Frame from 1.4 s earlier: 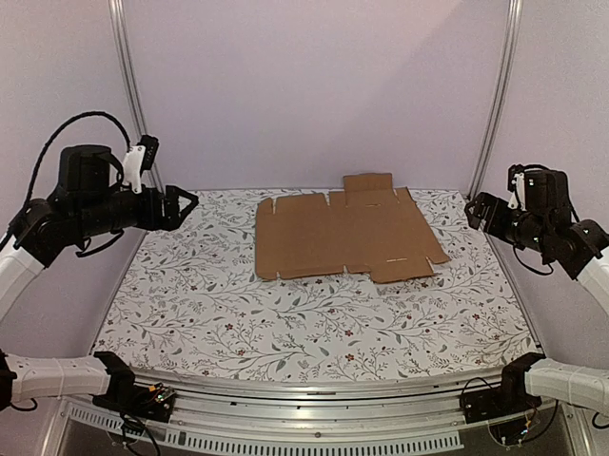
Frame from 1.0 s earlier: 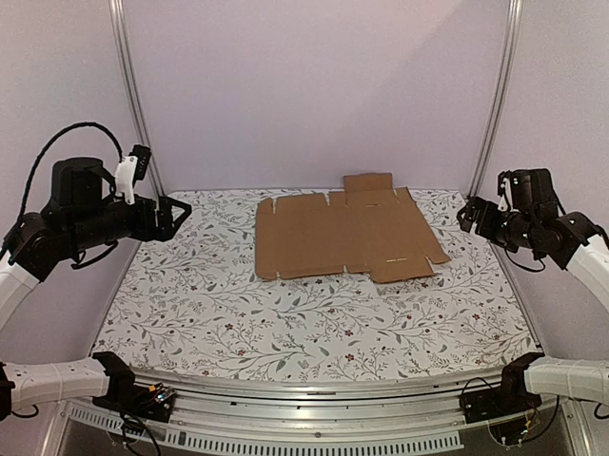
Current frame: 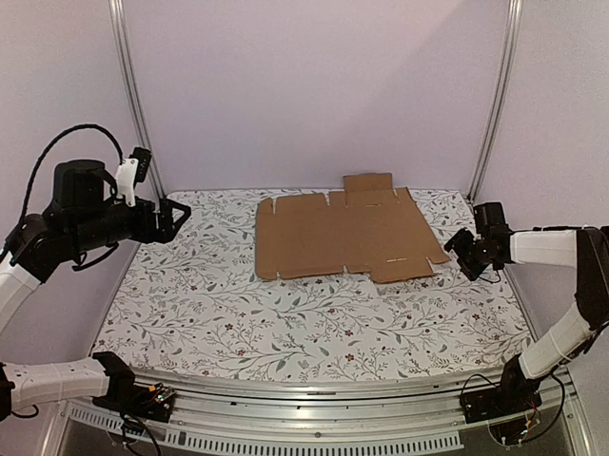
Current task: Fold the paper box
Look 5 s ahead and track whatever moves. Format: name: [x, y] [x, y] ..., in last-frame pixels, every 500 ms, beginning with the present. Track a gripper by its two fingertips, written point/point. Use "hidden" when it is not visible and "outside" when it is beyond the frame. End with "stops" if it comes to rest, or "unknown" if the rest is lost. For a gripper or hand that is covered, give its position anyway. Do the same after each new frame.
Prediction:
brown cardboard box blank: [346, 234] [346, 234] [346, 235] [340, 244] [331, 258] [322, 268] [323, 279] [323, 283] stops
robot's left gripper: [155, 207]/[190, 211] [158, 208]/[193, 213] [160, 210]/[195, 215] [161, 210]/[196, 216] [163, 211]/[197, 216] [173, 214]/[205, 220] [190, 189]/[220, 194] [221, 196]/[252, 203] [237, 204]/[259, 204] [245, 205]/[260, 205] [250, 204]/[258, 204]
robot's right gripper: [447, 247]/[462, 267] [444, 252]/[453, 267] [446, 255]/[447, 256] [449, 248]/[449, 248] [442, 229]/[442, 229] [421, 204]/[421, 204] [410, 202]/[410, 202] [412, 207]/[412, 207] [413, 210]/[414, 210] stops

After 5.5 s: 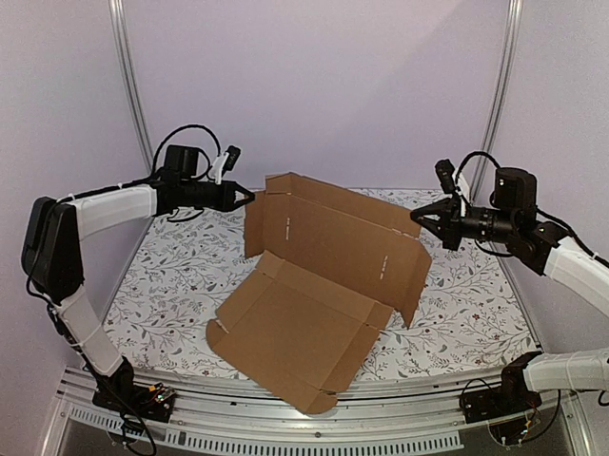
brown cardboard box blank: [319, 286] [330, 282] [338, 283] [338, 283] [338, 283] [338, 283] [331, 289] [333, 293] [333, 298] [331, 300] [329, 301]
robot's left gripper: [251, 197]/[252, 197] [251, 204]/[251, 204] [254, 207]/[254, 208] [253, 208]/[253, 208] [254, 208]/[254, 208] [253, 208]/[254, 208] [253, 209]/[253, 210] [237, 213]/[248, 217] [237, 170]/[250, 172] [263, 189]/[263, 189] [263, 199]/[263, 199]
robot's right gripper: [412, 215]/[412, 214] [412, 200]/[421, 186] [392, 164]/[402, 149] [374, 181]/[383, 166] [365, 192]/[372, 178] [364, 197]/[367, 191] [363, 199]/[363, 199] [361, 203]/[361, 203] [360, 211]/[360, 211] [353, 215]/[353, 215] [351, 214]/[351, 214]

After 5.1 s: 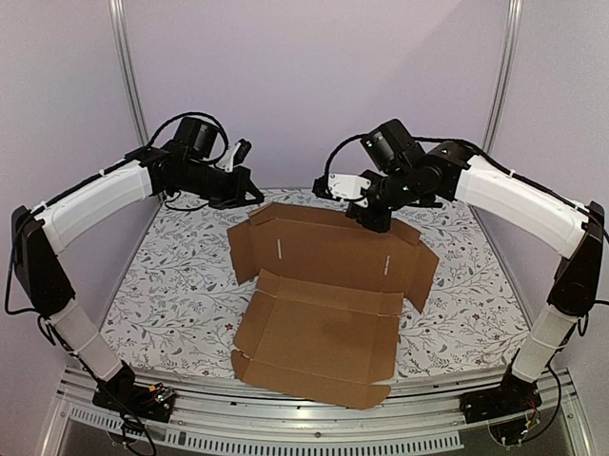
brown cardboard box blank: [328, 301] [325, 303] [324, 303] [321, 304] [320, 306] [322, 305] [322, 304] [321, 303] [318, 300] [314, 301] [310, 302]
robot's left gripper: [262, 199]/[262, 199] [255, 203]/[255, 203] [266, 215]/[267, 215] [282, 220]/[282, 220] [287, 216]/[288, 216] [278, 215]/[279, 215] [251, 264]/[251, 264] [247, 275]/[248, 275] [249, 270]/[249, 270] [254, 267]/[254, 267] [254, 258]/[254, 258]

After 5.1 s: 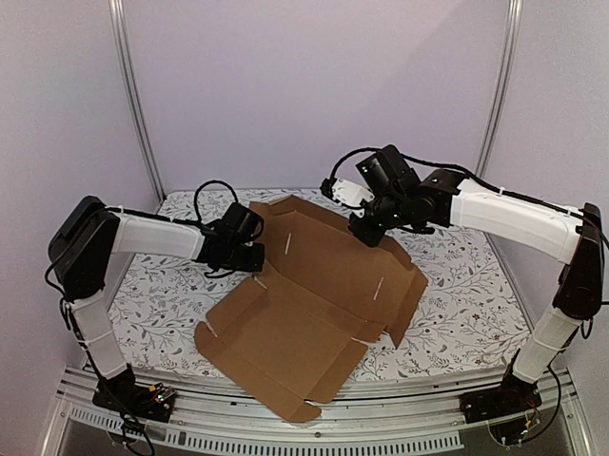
brown cardboard box blank: [309, 302] [313, 303] [317, 304] [314, 305] [310, 307] [309, 309] [308, 316] [310, 325] [327, 338] stops
robot's left gripper: [254, 260]/[254, 260] [251, 267]/[251, 267] [259, 267]/[259, 267] [272, 268]/[272, 268] [285, 282]/[285, 282] [287, 289]/[287, 289] [270, 261]/[270, 261] [221, 245]/[222, 245] [233, 259]/[233, 259] [254, 269]/[254, 269] [262, 268]/[262, 268]
robot's right gripper: [353, 222]/[354, 222] [353, 222]/[353, 222] [354, 222]/[354, 222] [353, 222]/[354, 222] [353, 223]/[353, 222] [354, 224]/[354, 224] [356, 223]/[356, 223] [355, 237]/[355, 237] [358, 241]/[358, 241] [358, 234]/[358, 234] [360, 232]/[360, 232]

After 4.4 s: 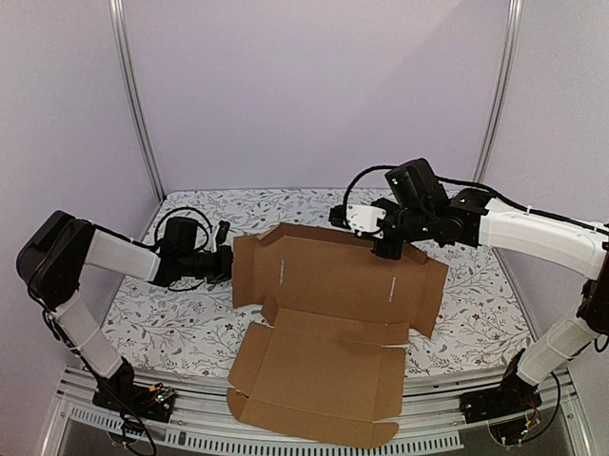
brown cardboard box blank: [330, 333] [329, 336] [329, 339] [327, 343] [327, 347] [325, 349] [322, 351] [319, 352] stops
robot's left gripper: [251, 267]/[251, 267] [260, 267]/[260, 267] [267, 280]/[267, 280] [270, 284]/[271, 284] [269, 293]/[269, 293] [262, 298]/[269, 300] [259, 298]/[271, 303] [258, 295]/[274, 302] [260, 297]/[275, 305] [268, 296]/[274, 299] [273, 293]/[282, 297]
robot's right gripper: [358, 234]/[358, 234] [359, 232]/[359, 232] [360, 239]/[360, 239] [359, 252]/[359, 251] [353, 266]/[353, 266] [347, 278]/[347, 278] [343, 286]/[343, 286] [340, 292]/[340, 292] [337, 297]/[337, 297] [339, 299]/[339, 299] [342, 299]/[342, 299]

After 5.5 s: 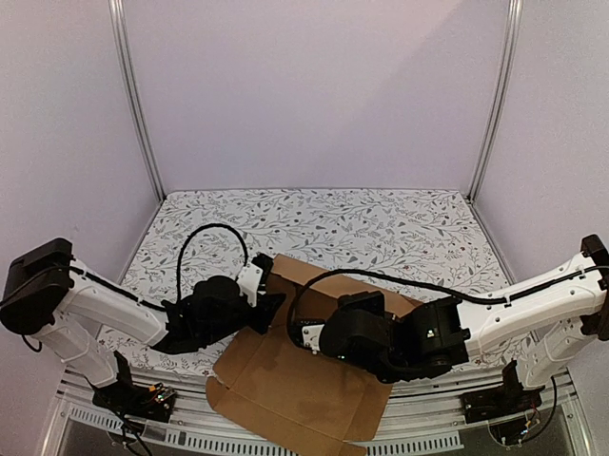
brown cardboard box blank: [316, 353] [318, 353] [318, 354] [318, 357] [320, 363] [323, 365] [324, 365] [324, 365] [323, 366] stops
robot's left gripper: [274, 290]/[285, 297] [279, 290]/[289, 297] [284, 288]/[285, 289] [290, 291]/[291, 292] [293, 291]/[294, 292] [302, 289]/[303, 290] [308, 290]/[308, 291] [308, 288]/[311, 292] [308, 284]/[315, 292] [315, 286]/[316, 287] [311, 286]/[318, 293]
robot's right gripper: [342, 300]/[342, 300] [345, 300]/[345, 300] [348, 301]/[348, 300] [343, 314]/[343, 296] [323, 298]/[332, 261] [325, 234]/[325, 234] [306, 242]/[307, 242] [301, 260]/[301, 260] stops

